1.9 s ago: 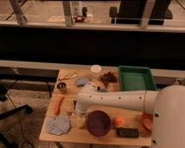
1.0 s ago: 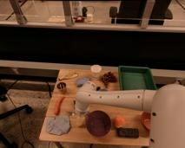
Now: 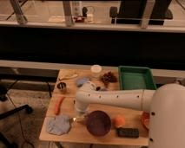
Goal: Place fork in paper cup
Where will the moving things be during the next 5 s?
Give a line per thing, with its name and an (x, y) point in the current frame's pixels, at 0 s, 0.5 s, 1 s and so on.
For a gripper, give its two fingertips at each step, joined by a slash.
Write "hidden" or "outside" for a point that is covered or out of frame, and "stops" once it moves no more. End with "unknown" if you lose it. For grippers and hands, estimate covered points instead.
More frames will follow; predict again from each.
metal fork: (79, 118) (79, 118) (79, 117) (79, 117) (79, 116) (76, 111) (74, 105) (75, 101) (76, 98) (76, 95) (75, 94)
robot's right gripper: (77, 123)/(75, 112) (77, 121)/(76, 113) (77, 118)/(76, 115) (76, 117)/(75, 116) (74, 116)/(73, 115) (71, 113)/(71, 112) (69, 108)/(69, 107) (71, 102)/(70, 101) (72, 98)/(71, 97) (72, 96)/(72, 95) (72, 95)/(71, 94)

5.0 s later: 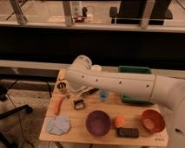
metal fork: (75, 94) (74, 92) (73, 91) (73, 89) (75, 87) (79, 85) (82, 83) (85, 80) (85, 79) (86, 77) (88, 76)
robot's right gripper: (72, 95)/(71, 94) (72, 94)/(72, 93) (72, 93)/(71, 92) (71, 91)/(70, 90) (73, 89)/(73, 88) (76, 86)/(76, 85) (77, 85)/(77, 84) (83, 82)/(82, 81) (80, 82)/(80, 81) (82, 78)/(81, 77) (84, 77)/(84, 76)

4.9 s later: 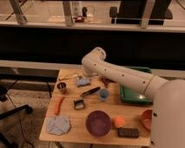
metal fork: (88, 76) (90, 75) (92, 73) (93, 71) (94, 70) (96, 69) stops
robot's right gripper: (84, 77)/(83, 76) (87, 76)/(86, 75) (88, 73)/(87, 72) (89, 71)/(89, 70) (89, 70)/(89, 69) (91, 69)/(91, 68) (92, 67)/(92, 66) (91, 67)/(91, 66) (91, 67)/(90, 66) (92, 68)/(91, 67) (92, 68)/(92, 67)

